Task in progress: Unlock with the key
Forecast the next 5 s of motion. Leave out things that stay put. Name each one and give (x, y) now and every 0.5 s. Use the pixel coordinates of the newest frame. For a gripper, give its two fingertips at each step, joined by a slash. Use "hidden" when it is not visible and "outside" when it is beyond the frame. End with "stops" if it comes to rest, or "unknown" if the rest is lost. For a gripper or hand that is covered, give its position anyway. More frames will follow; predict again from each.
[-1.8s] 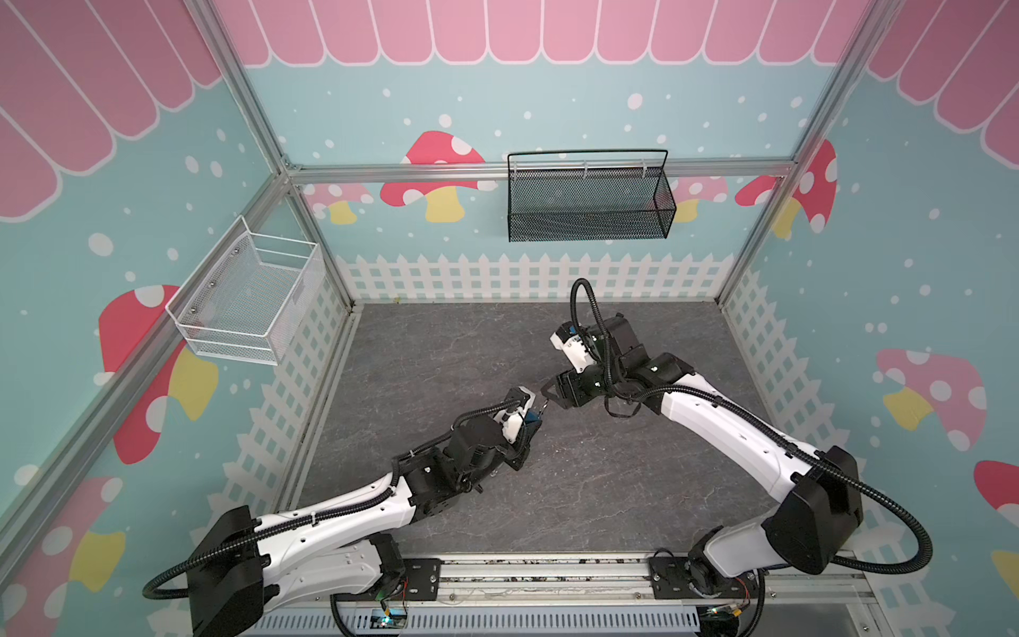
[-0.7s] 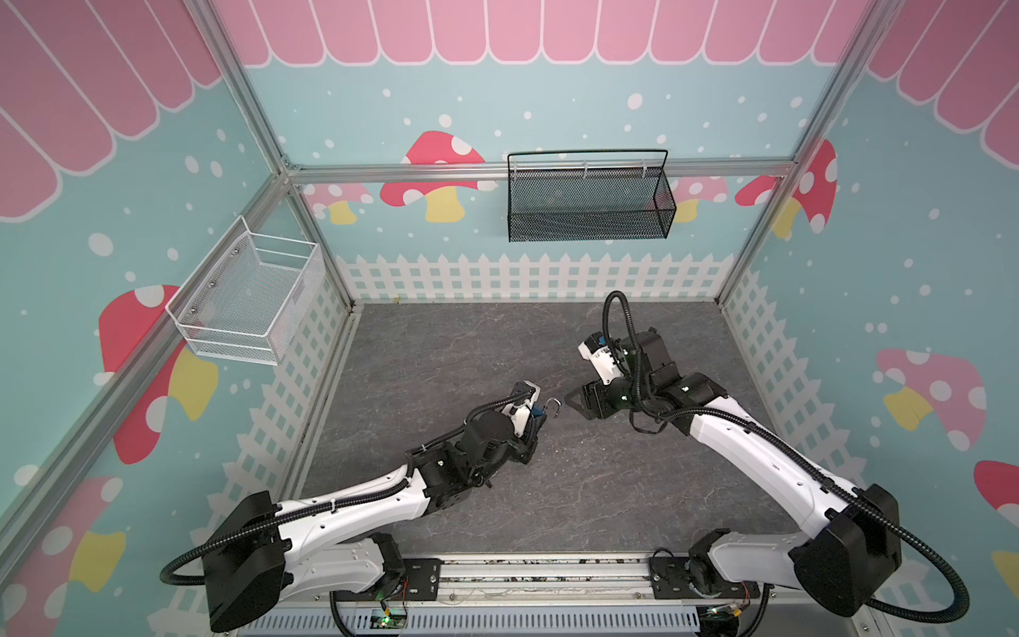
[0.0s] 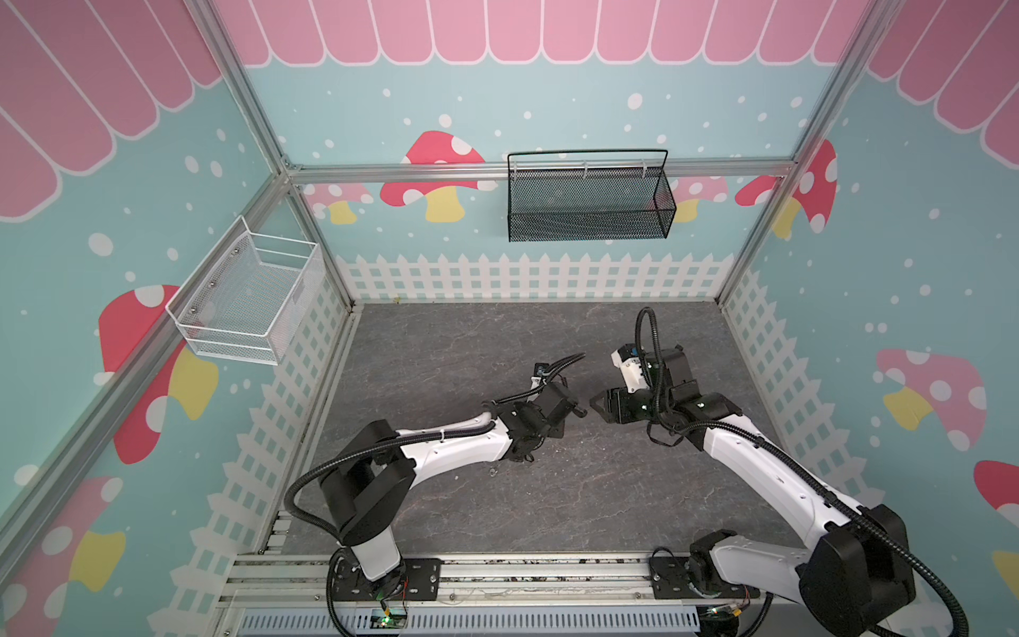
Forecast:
robot's left gripper: (541, 409)/(553, 410) (537, 417)/(548, 417) (534, 420)/(546, 420) (535, 421)/(548, 421) (534, 407)/(553, 406) (497, 399)/(518, 396) (459, 419)/(480, 415) (444, 430)/(464, 424) (436, 436)/(456, 429) (430, 437)/(450, 429) (423, 437)/(442, 428)
robot's right gripper: (591, 402)/(613, 399) (597, 408)/(620, 406) (598, 406)/(621, 404) (597, 407)/(619, 404) (594, 400)/(615, 398) (565, 419)/(584, 411) (531, 461)/(550, 453) (496, 482)/(516, 473) (483, 482)/(503, 471) (474, 475)/(494, 464) (480, 476)/(497, 461)

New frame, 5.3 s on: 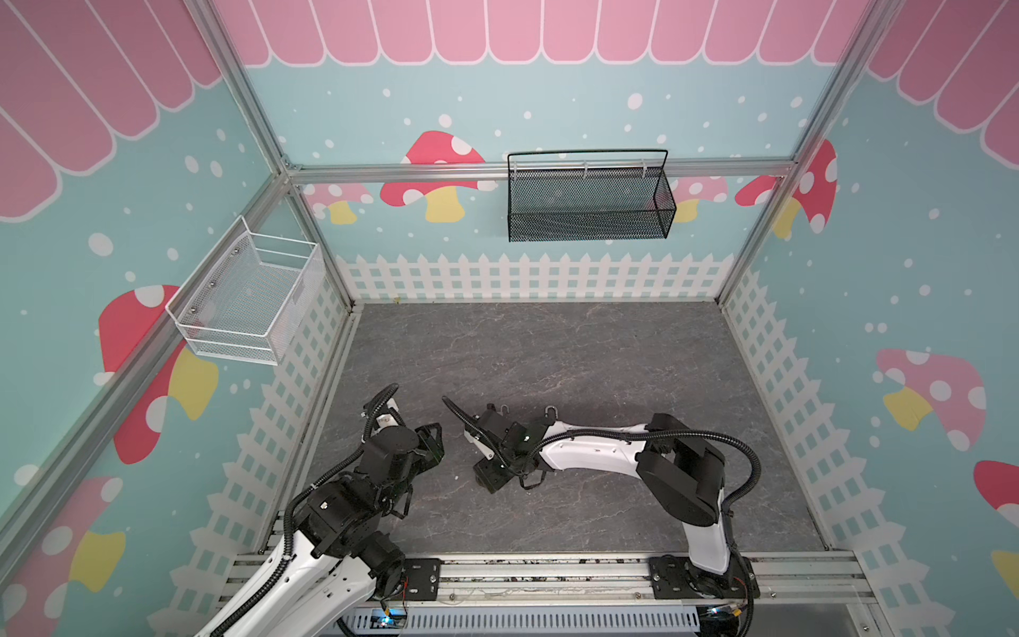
robot's left gripper: (419, 437)/(438, 427) (418, 436)/(437, 426) (419, 434)/(438, 424) (420, 435)/(439, 425) (423, 436)/(442, 426) (422, 436)/(440, 425) (422, 436)/(440, 425) (423, 436)/(441, 425) (438, 435)/(452, 423) (478, 426)/(489, 415) (496, 410)/(504, 400)
robot's right gripper: (479, 480)/(496, 466) (476, 476)/(494, 463) (465, 475)/(483, 462) (484, 476)/(499, 463) (484, 476)/(496, 466) (484, 475)/(492, 468) (488, 468)/(491, 465) (492, 464)/(493, 463) (503, 446)/(504, 444) (510, 427)/(511, 426) (513, 420)/(514, 419)

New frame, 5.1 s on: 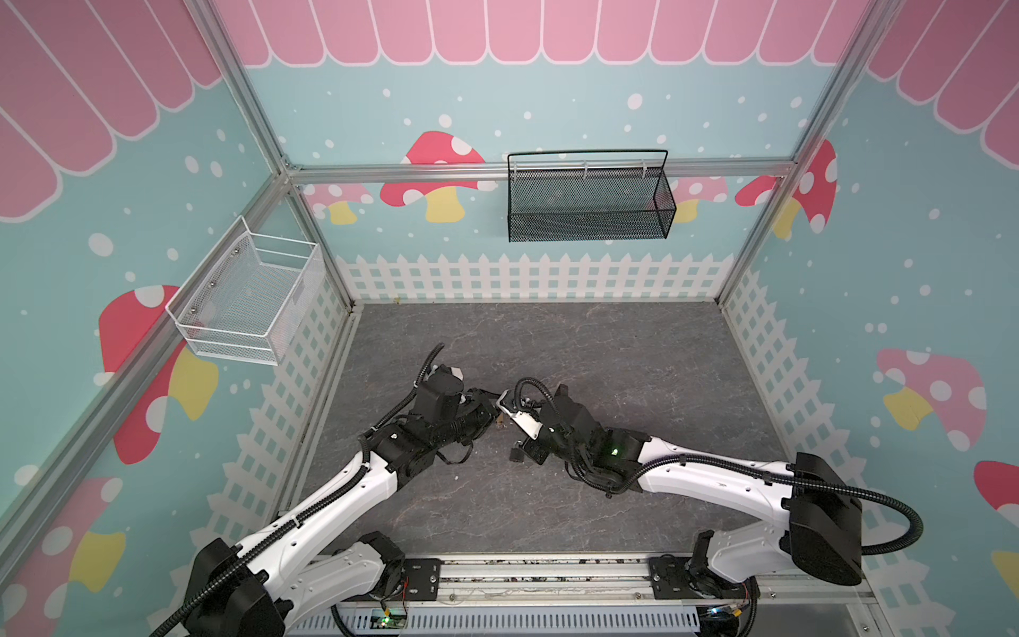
small silver key: (503, 398) (500, 398) (497, 397) (499, 392) (501, 387) (508, 378) (518, 367) (524, 363) stops
robot's left gripper: (499, 408)/(506, 400) (501, 405)/(506, 398) (504, 404)/(506, 401) (506, 400)/(506, 400) (506, 393)/(506, 393) (506, 372)/(506, 372) (516, 355)/(516, 355) (525, 354)/(525, 354) stops
robot's right gripper: (513, 419)/(514, 417) (513, 418)/(513, 416) (511, 415)/(512, 413) (510, 411)/(511, 410) (506, 411)/(513, 400) (525, 395)/(539, 376) (538, 381)/(542, 372) (530, 373)/(531, 367) stops

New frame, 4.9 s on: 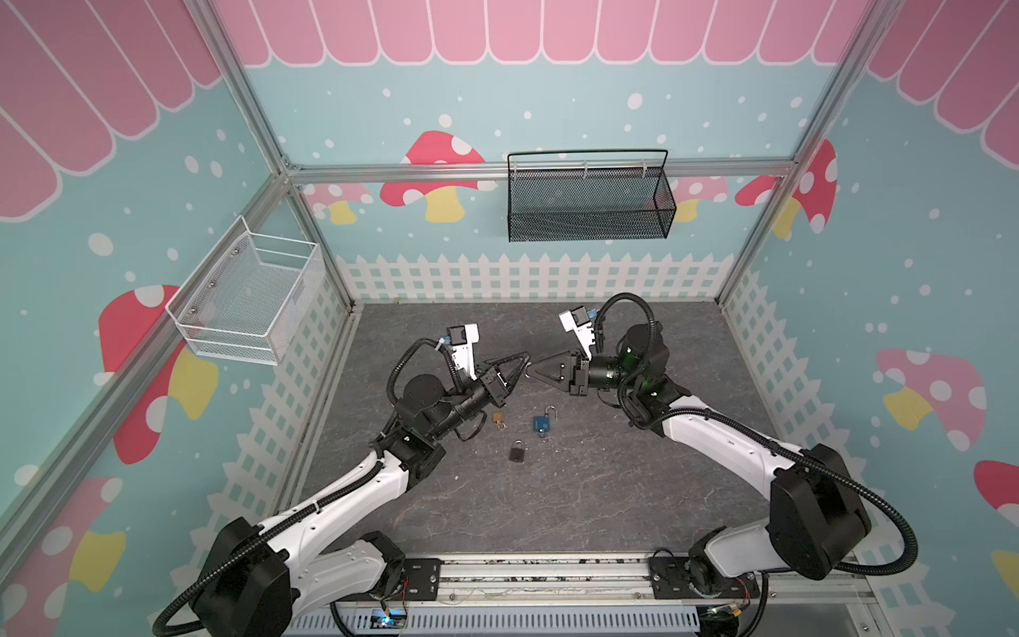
small silver key: (529, 365) (529, 366) (537, 385) (554, 429) (564, 453) stops
robot's left gripper: (529, 356)/(529, 356) (526, 358)/(529, 358) (496, 371)/(511, 369) (499, 433)/(520, 432) (509, 447)/(532, 450) (509, 451)/(529, 454) stops
robot's right gripper: (528, 369)/(528, 368) (528, 369)/(528, 369) (539, 389)/(540, 388) (561, 441)/(562, 441) (569, 460)/(570, 460) stops

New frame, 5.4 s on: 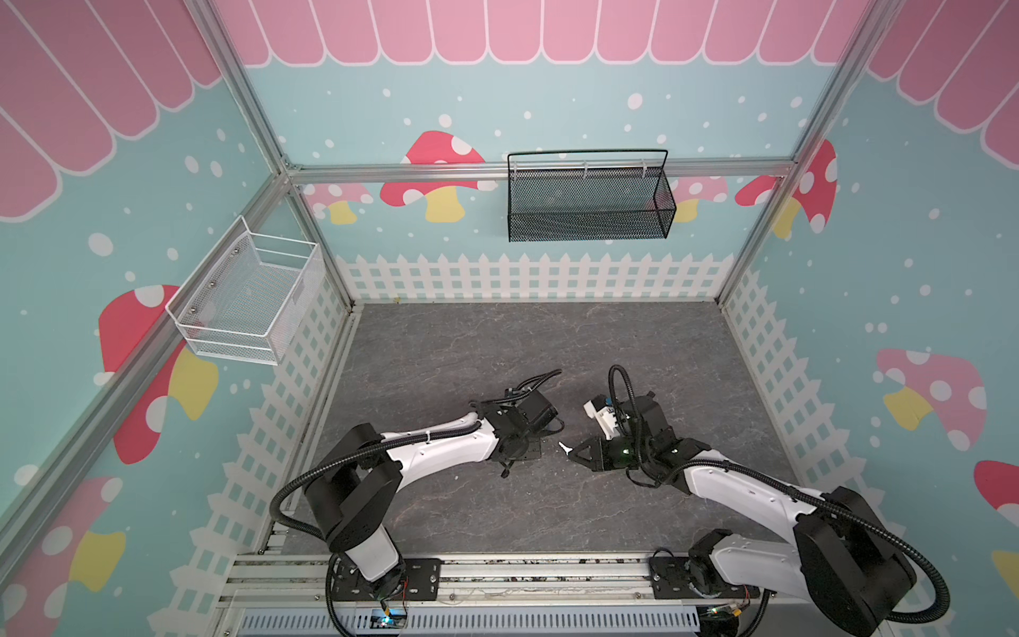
robot's left gripper: (517, 448)/(527, 447) (527, 437)/(536, 433) (525, 428)/(534, 423) (521, 428)/(530, 422) (521, 428)/(530, 422) (520, 428)/(529, 422) (519, 428)/(527, 421) (517, 427)/(524, 421) (509, 426)/(516, 419) stops
robot's right gripper: (569, 456)/(570, 456) (559, 461)/(560, 461) (543, 451)/(544, 451) (536, 450)/(537, 450) (536, 448)/(537, 448) (535, 446)/(536, 446) (533, 444)/(534, 444) (531, 443)/(532, 444) (523, 444)/(524, 444) stops

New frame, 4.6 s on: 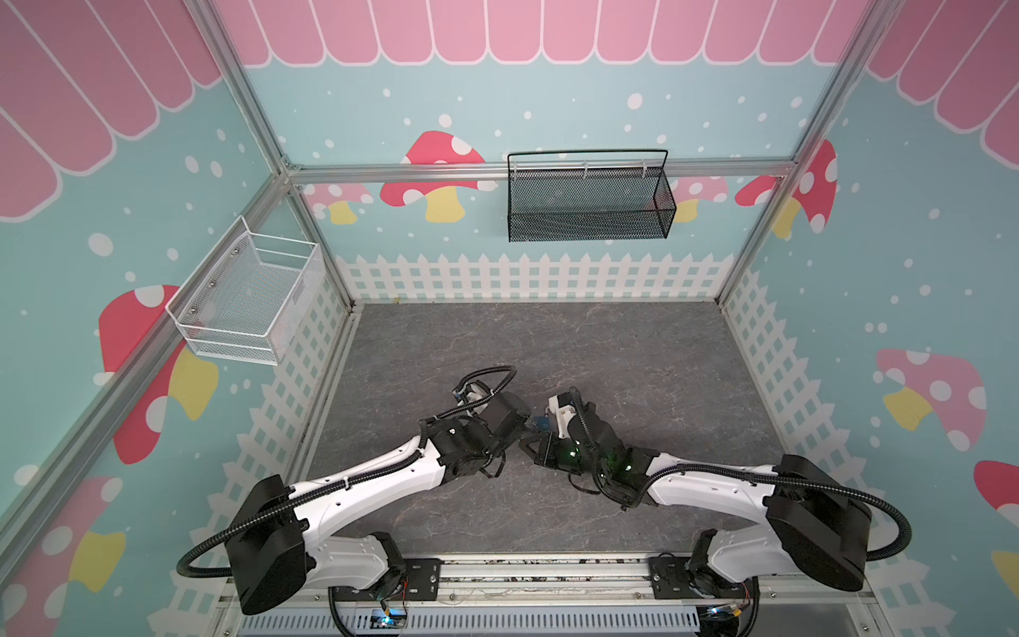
robot's right gripper: (521, 443)/(522, 444) (521, 440)/(522, 441) (516, 438)/(517, 439) (515, 440)/(517, 440) (518, 442)/(519, 442) (516, 441)/(517, 441) (515, 441)/(517, 441) (519, 435)/(520, 435) (520, 430)/(521, 430) (512, 430)/(513, 430) (513, 419)/(513, 420)

